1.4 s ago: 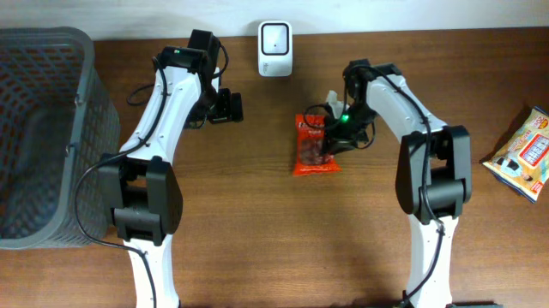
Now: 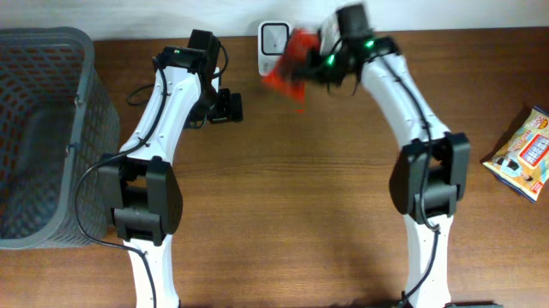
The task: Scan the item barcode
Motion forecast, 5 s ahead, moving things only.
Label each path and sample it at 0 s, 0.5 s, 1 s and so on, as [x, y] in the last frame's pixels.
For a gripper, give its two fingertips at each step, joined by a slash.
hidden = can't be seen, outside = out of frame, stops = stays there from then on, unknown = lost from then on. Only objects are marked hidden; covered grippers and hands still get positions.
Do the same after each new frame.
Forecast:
red snack packet: [290, 67] [281, 30] [463, 72] [517, 136] [498, 121] stops
robot's right gripper: [296, 64]/[297, 64] [277, 28]/[277, 28] [482, 72]/[483, 73] [536, 108]/outside [515, 94]/[544, 134] [429, 141]/[475, 158] [397, 143]/[447, 148] [378, 182]/[425, 168] [375, 189]/[417, 182] [382, 188]/[425, 185] [382, 188]/[425, 185]

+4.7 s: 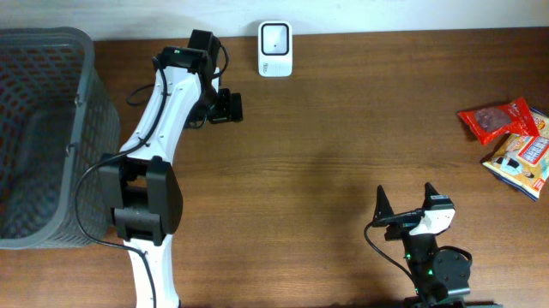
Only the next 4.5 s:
robot's left gripper: [199, 127]/[238, 121] [196, 128]/[235, 123] [184, 148]/[228, 151] [147, 190]/[194, 190] [145, 196]/[190, 192] [138, 197]/[182, 192] stops

